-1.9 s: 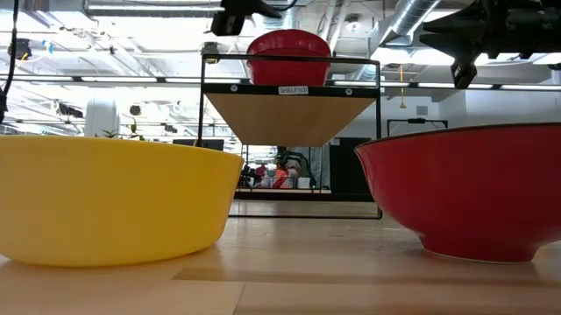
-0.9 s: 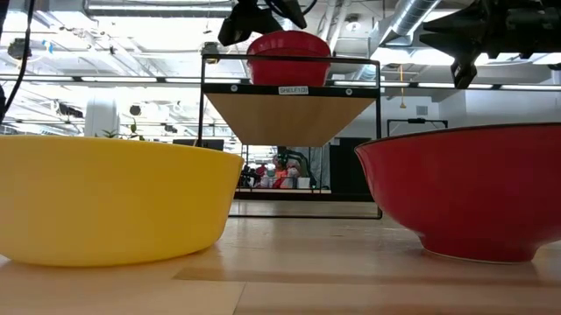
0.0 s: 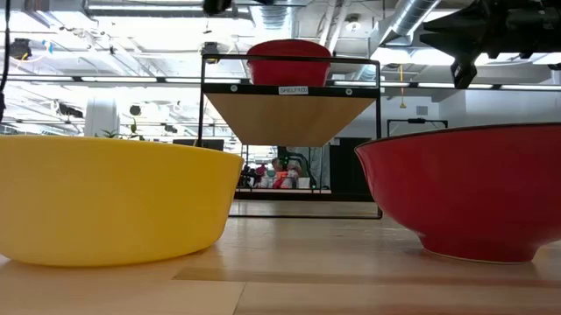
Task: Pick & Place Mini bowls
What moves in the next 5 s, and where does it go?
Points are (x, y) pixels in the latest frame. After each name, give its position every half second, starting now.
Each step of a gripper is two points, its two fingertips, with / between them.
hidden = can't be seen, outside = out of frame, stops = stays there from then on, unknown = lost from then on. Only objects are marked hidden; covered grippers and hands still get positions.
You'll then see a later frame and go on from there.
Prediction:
robot's left gripper: (270, 2)/outside outside (166, 28)/(165, 9) (148, 61)/(147, 44) (141, 66)/(138, 50) stops
robot's right gripper: (422, 30)/(419, 38) (421, 26)/(419, 35) outside outside outside (532, 80)/(537, 95) outside (555, 108)/outside (520, 108)/(547, 142) (530, 135)/outside (515, 136)/(546, 168)

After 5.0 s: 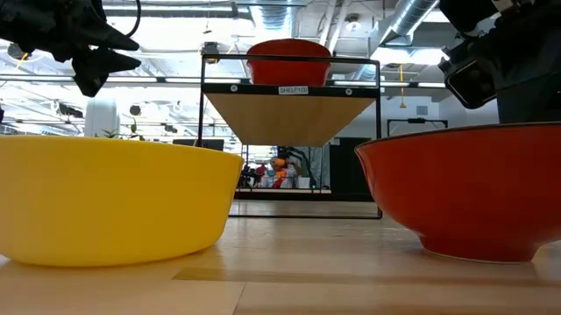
red ceramic bowl: (480, 187) (475, 187) (469, 186) (465, 186) (500, 94) (396, 0) hidden hidden (304, 7) (293, 24) (291, 33)
robot's right gripper: (515, 136)/(545, 169) (512, 188)/(547, 227) (511, 174)/(538, 206) (523, 188)/(537, 205) outside (420, 6)/(421, 7) outside (348, 4)/(348, 4) (316, 31)/(316, 31) (308, 59)/(308, 59) (306, 68)/(306, 68)

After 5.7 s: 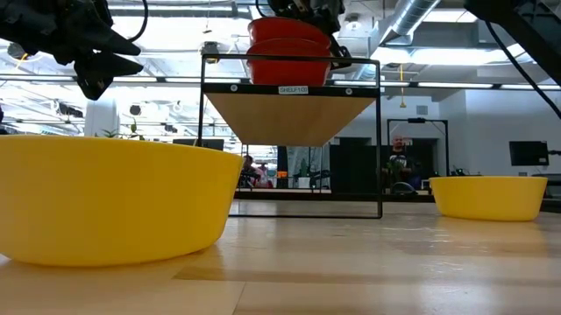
red ceramic bowl: (289, 45) (288, 51) (288, 50) (288, 50) (288, 50) (288, 50) (288, 51) (292, 54) (294, 59) (297, 62) (299, 64)
robot's right gripper: (306, 69)/(307, 70) (306, 70)/(308, 72) (305, 66)/(309, 72) (305, 66)/(309, 72) (305, 66)/(309, 72) (305, 66)/(309, 72) (301, 64)/(308, 73) (300, 63)/(311, 77) (299, 53)/(310, 68) (302, 58)/(313, 72) (303, 68)/(314, 79)

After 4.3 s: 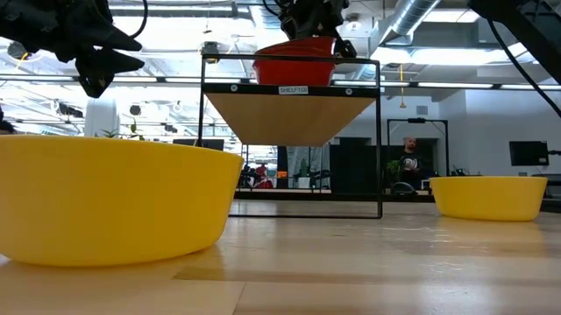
robot's left gripper: (142, 66)/(137, 51) (143, 65)/(138, 49) (143, 64)/(138, 48) (144, 63)/(138, 47) (144, 63)/(138, 47) (144, 62)/(139, 46) (145, 59)/(140, 43) (146, 57)/(140, 41) stops
robot's right gripper: (302, 54)/(313, 69) (303, 65)/(314, 77) (298, 65)/(309, 77) (303, 62)/(314, 74) (303, 56)/(314, 70) (305, 54)/(315, 67) (309, 43)/(319, 57) (310, 49)/(320, 62) (310, 48)/(320, 61) (306, 33)/(316, 49) (294, 17)/(301, 36)

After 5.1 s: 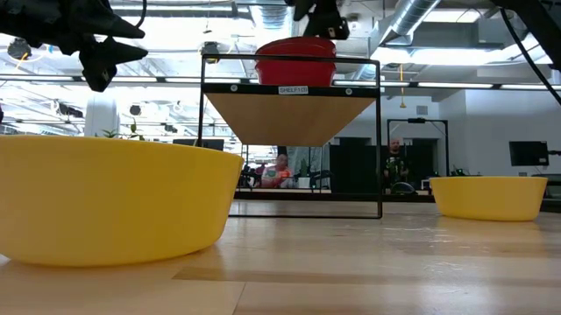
robot's right gripper: (298, 21)/(305, 39) (310, 49)/(312, 55) (306, 54)/(308, 60) (302, 54)/(304, 59) (326, 36)/(328, 41) (341, 55)/(343, 59) (340, 57)/(342, 61) (338, 56)/(340, 60) (336, 49)/(338, 53) (339, 59)/(341, 62) (384, 66)/(388, 70)

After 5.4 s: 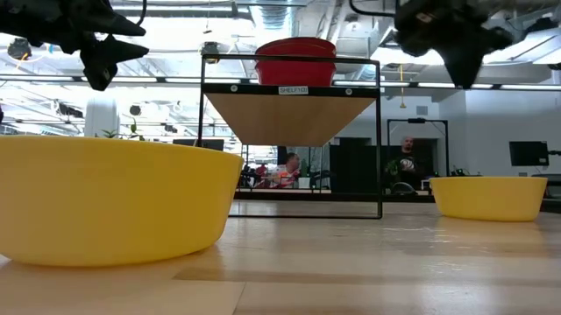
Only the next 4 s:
yellow plastic bowl: (488, 198) (488, 198) (490, 198) (493, 199) (487, 169) (472, 96) (447, 36) (387, 28) (326, 21)
robot's left gripper: (147, 53)/(142, 36) (148, 53)/(143, 36) (149, 51)/(144, 33) (149, 49)/(144, 31) (150, 47)/(144, 30) (150, 45)/(145, 28) (151, 43)/(145, 25) (151, 41)/(146, 23) (152, 39)/(146, 20)
robot's right gripper: (459, 87)/(465, 89) (514, 128)/(533, 130) (538, 173)/outside (526, 201)/(548, 201) (543, 206)/(545, 206) outside (464, 46)/(464, 46) (375, 16)/(375, 16) (329, 41)/(329, 41)

